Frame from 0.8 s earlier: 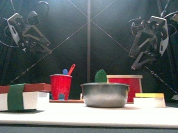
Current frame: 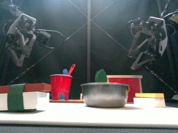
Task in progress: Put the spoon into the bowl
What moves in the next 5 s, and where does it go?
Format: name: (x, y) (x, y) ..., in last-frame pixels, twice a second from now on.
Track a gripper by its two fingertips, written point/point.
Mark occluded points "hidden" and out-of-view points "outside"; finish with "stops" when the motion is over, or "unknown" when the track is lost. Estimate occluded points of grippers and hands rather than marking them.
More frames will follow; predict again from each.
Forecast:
spoon with green handle: hidden hidden hidden hidden hidden (42, 41) (57, 42) (69, 58) (73, 63) (77, 69) (79, 73)
left gripper: (27, 56)/(21, 66) (4, 68)/(0, 75) (2, 82)/(0, 86) (0, 85)/(0, 89) (15, 61)/(12, 66) (41, 35)/(35, 42) (54, 35)/(50, 44) (67, 51)/(61, 59) (71, 57)/(65, 64) (75, 62)/(69, 70) (78, 66)/(71, 73)
right gripper: (129, 57)/(132, 69) (129, 64)/(133, 75) (129, 68)/(133, 77) (128, 70)/(134, 79) (128, 70)/(134, 79) (129, 71)/(135, 80) (129, 71)/(135, 80) (129, 72)/(135, 81) (129, 73)/(136, 81) (130, 73)/(136, 82) (130, 74)/(136, 83)

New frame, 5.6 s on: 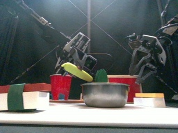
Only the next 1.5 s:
spoon with green handle: (82, 76) (83, 79) stops
left gripper: (81, 69)/(74, 76) (85, 61)/(77, 72) (81, 43)/(77, 56) (60, 35)/(60, 46)
right gripper: (131, 75)/(137, 84) (131, 75)/(137, 84) (129, 71)/(135, 80) (127, 62)/(132, 72)

